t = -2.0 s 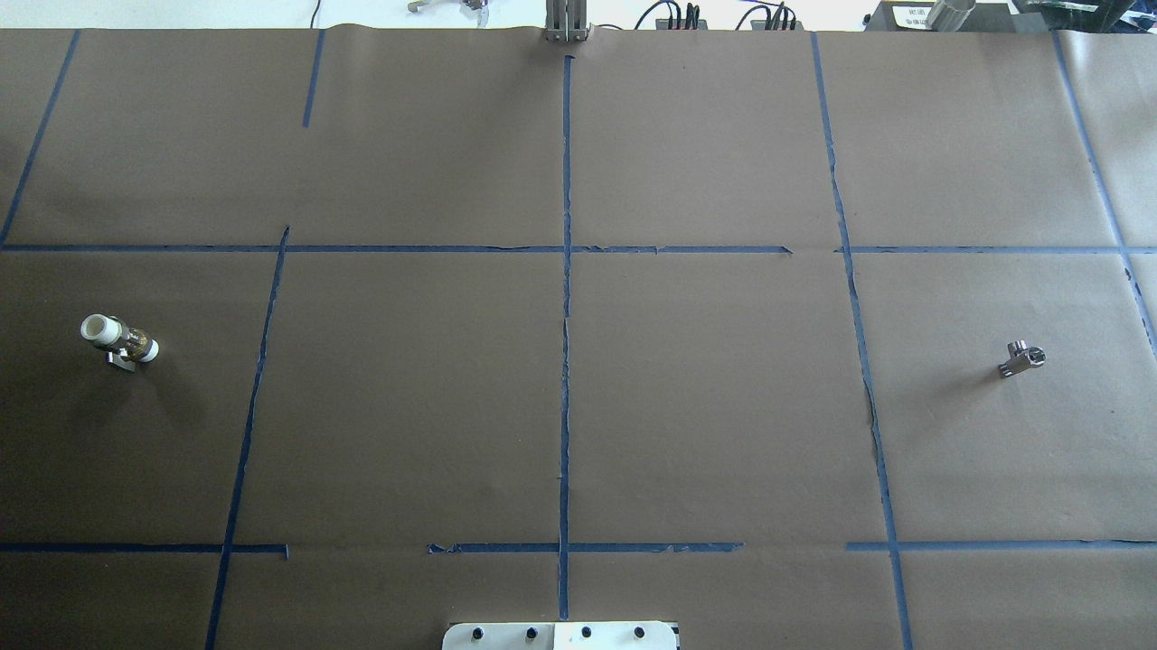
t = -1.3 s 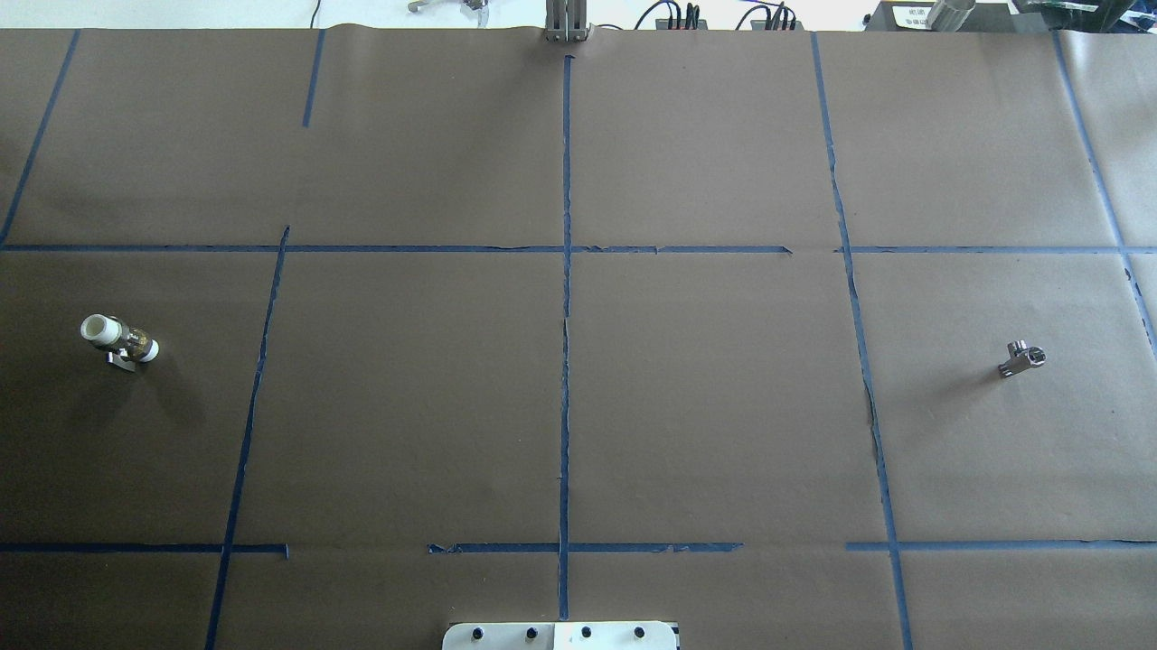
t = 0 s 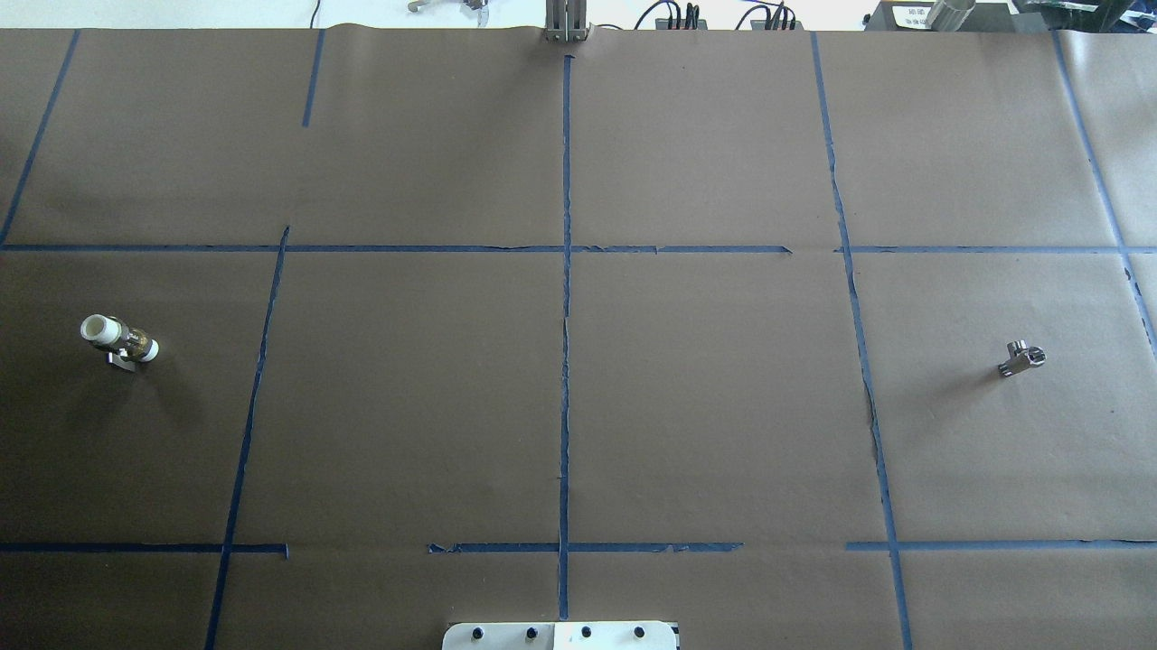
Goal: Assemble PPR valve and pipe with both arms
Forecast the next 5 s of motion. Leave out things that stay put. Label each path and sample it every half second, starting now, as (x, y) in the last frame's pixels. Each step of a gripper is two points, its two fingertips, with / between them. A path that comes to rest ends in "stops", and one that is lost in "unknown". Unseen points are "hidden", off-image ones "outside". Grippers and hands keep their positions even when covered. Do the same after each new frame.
white PPR valve: (119, 339) (119, 339) (119, 339) (119, 339) (120, 338) (168, 333) (319, 331) (482, 329) (551, 337) (565, 356) (567, 359)
robot's left gripper: outside (26, 327)/(96, 333) (63, 331)/(132, 337) (75, 334)/(140, 340) (97, 338)/(123, 340) (114, 319)/(141, 321) (287, 317)/(313, 318) (464, 325)/(491, 326) (543, 336)/(571, 337) (556, 356)/(583, 358) (555, 358)/(583, 360)

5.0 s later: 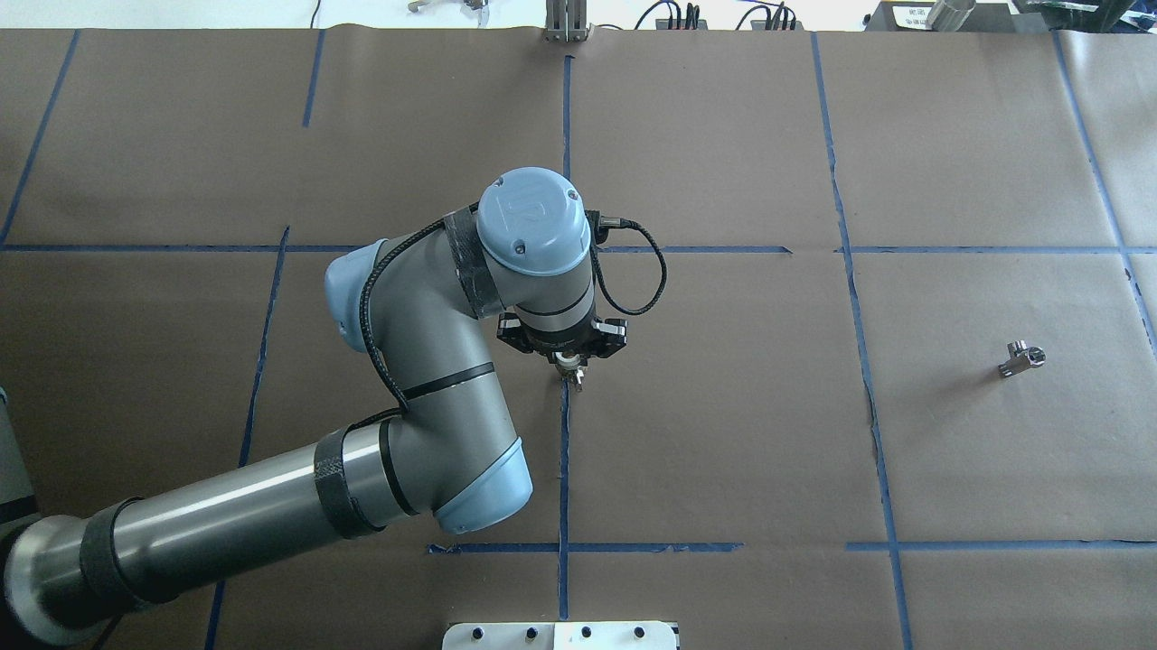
chrome pipe fitting: (1021, 359) (1021, 359) (1021, 359) (1021, 359) (1021, 359) (1021, 359) (1021, 359) (1021, 359) (1021, 359) (1021, 359) (969, 344)
robot's left gripper: (555, 358)/(582, 360) (551, 359)/(578, 361) (548, 360)/(578, 362) (540, 357)/(590, 360) (503, 332)/(577, 335) (420, 323)/(495, 323) (399, 325)/(475, 325) stops
robot's right gripper: outside outside outside outside outside (1076, 341)/(1142, 338) (1027, 354)/(1093, 350) (1006, 376)/(1070, 369) (998, 370)/(1059, 361) (1005, 368)/(1047, 362) (1013, 364)/(1031, 361)

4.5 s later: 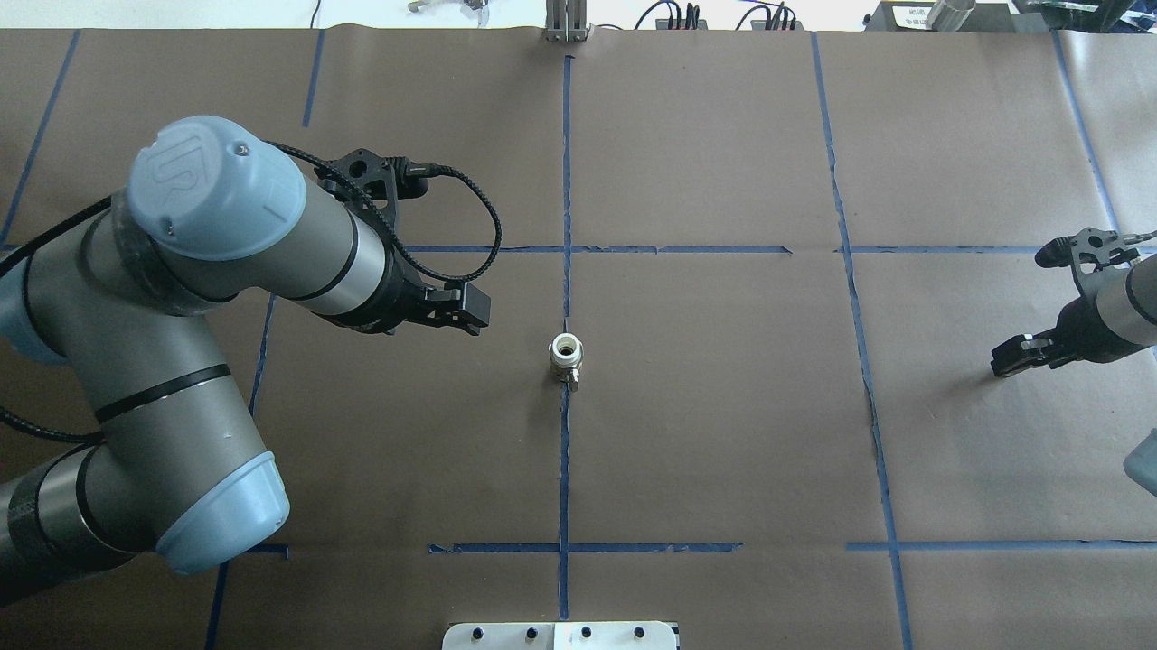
chrome pipe fitting: (1021, 359) (965, 342) (909, 326) (764, 323) hidden hidden hidden hidden hidden hidden hidden
robot's left gripper: (398, 327)/(475, 327) (399, 327)/(475, 326) (395, 327)/(472, 327) (367, 339)/(443, 339) (355, 350)/(430, 351) (348, 359)/(422, 360) stops
robot's right gripper: (1006, 368)/(1045, 362) (1012, 363)/(1030, 360) (947, 335)/(966, 335) (760, 320)/(780, 326) (610, 336)/(631, 346) (573, 343)/(593, 354) (570, 343)/(589, 354) (561, 340)/(580, 351) (558, 340)/(578, 350) (561, 343)/(581, 353) (556, 344)/(585, 359)

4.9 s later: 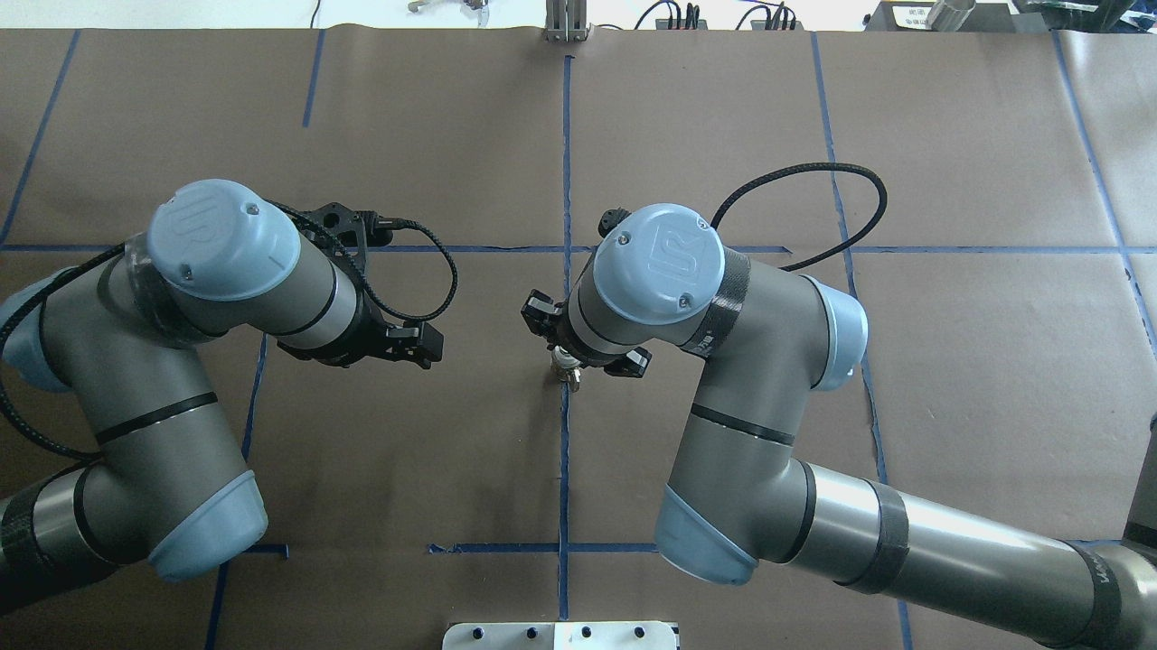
robot's left gripper: (353, 361)/(427, 362) (353, 361)/(426, 362) (347, 358)/(421, 359) (274, 349)/(347, 357) (127, 324)/(195, 346) outside outside outside outside outside outside
robot's right gripper: (559, 345)/(583, 358) (544, 337)/(592, 363) (577, 314)/(645, 354) (766, 310)/(838, 348) (1005, 315)/(1088, 329) outside outside outside outside outside outside

